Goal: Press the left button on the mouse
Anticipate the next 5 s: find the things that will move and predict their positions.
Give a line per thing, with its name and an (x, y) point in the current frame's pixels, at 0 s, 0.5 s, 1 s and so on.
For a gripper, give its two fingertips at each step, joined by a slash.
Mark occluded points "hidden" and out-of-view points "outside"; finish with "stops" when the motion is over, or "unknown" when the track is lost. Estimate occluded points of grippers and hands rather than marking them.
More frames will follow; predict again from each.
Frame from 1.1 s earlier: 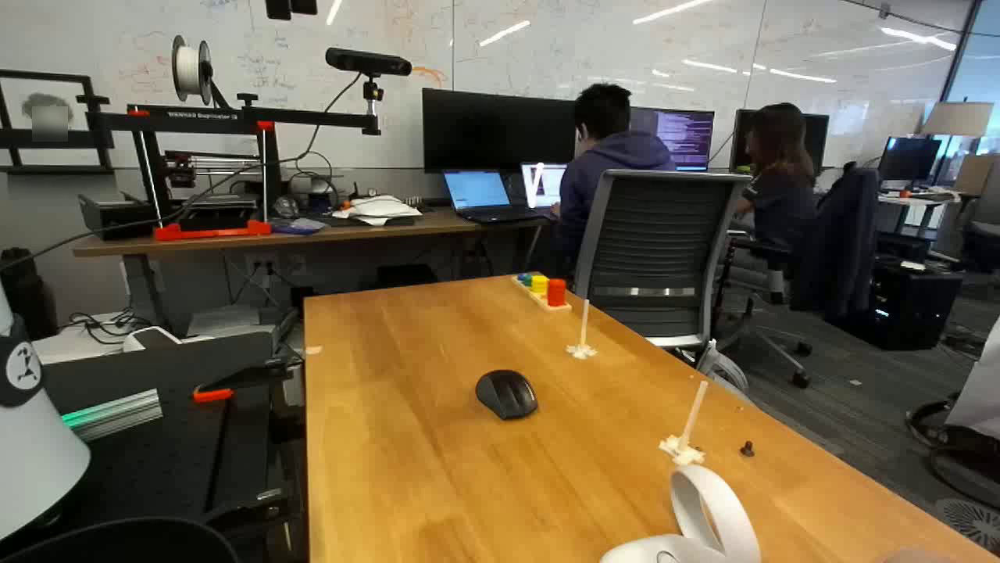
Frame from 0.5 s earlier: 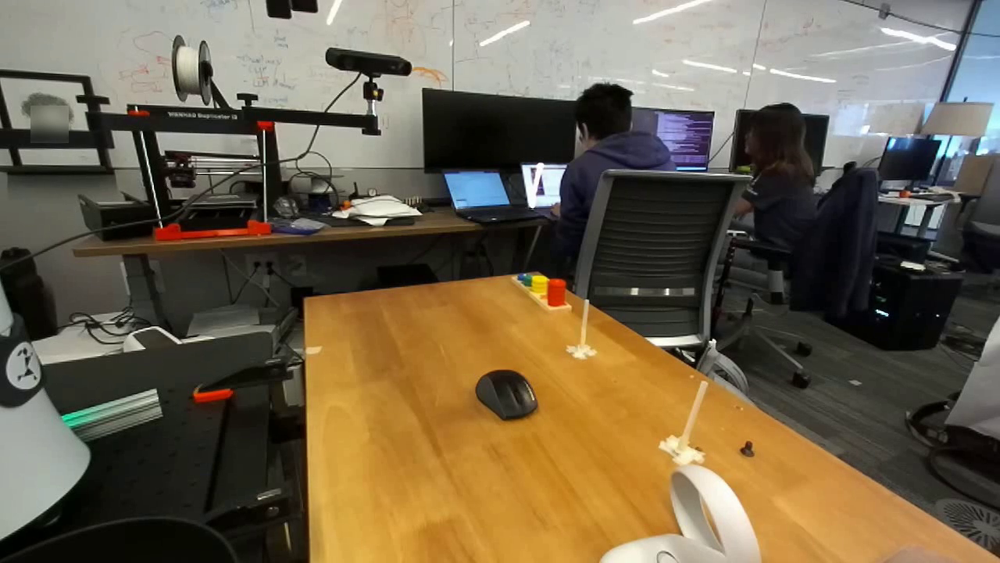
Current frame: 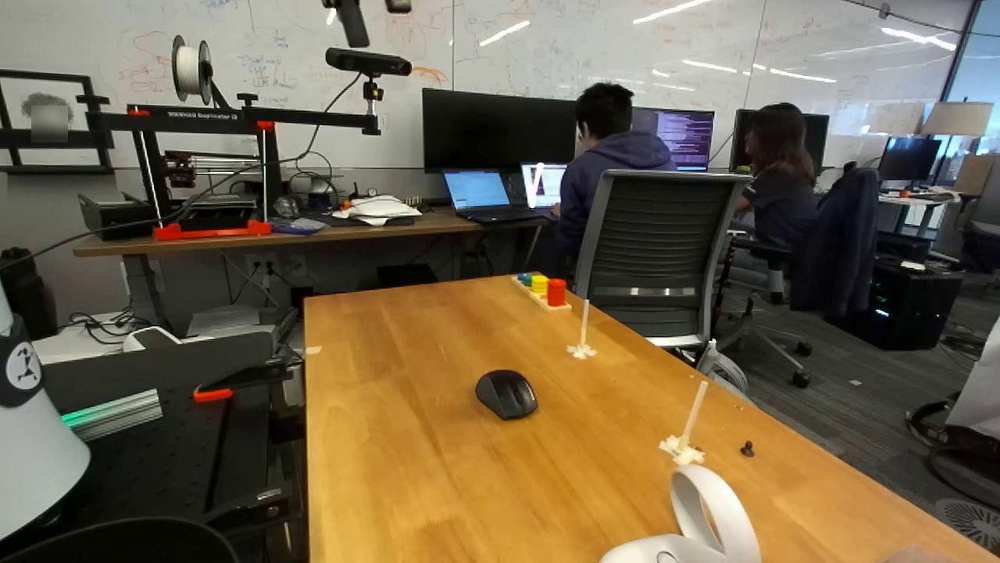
gripper: (403, 11)/(364, 46) (537, 54)/(506, 82) (569, 165)/(568, 165) (563, 252)/(563, 252) (561, 301)/(561, 301) (550, 331)/(550, 331) (533, 354)/(533, 354) (520, 368)/(520, 368) (526, 381)/(526, 380) (530, 392)/(530, 392) (532, 397)/(532, 397)

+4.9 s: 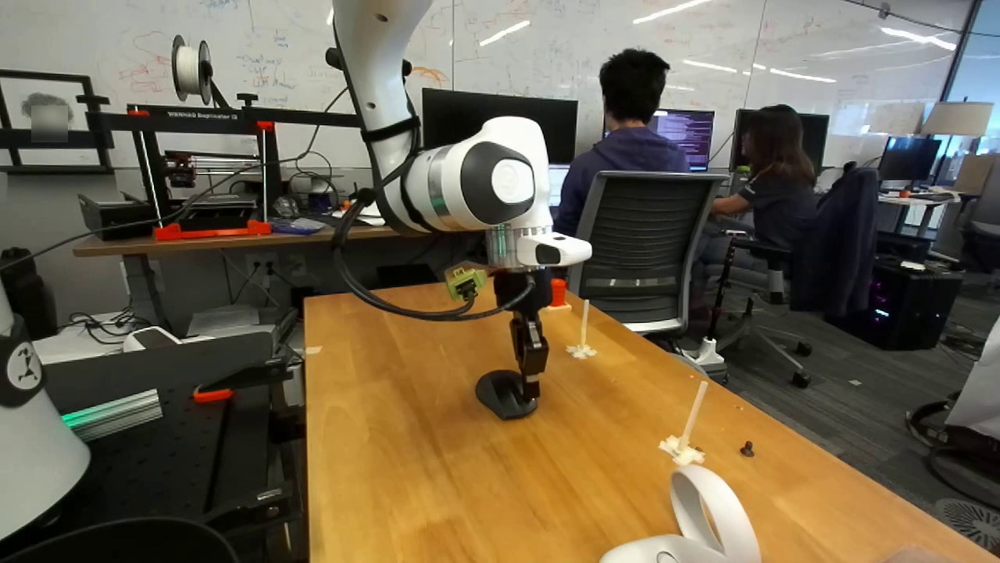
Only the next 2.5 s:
gripper: (532, 396)/(532, 396) (533, 396)/(532, 396) (553, 354)/(553, 354) (571, 262)/(570, 262) (547, 187)/(546, 187) (516, 153)/(515, 153)

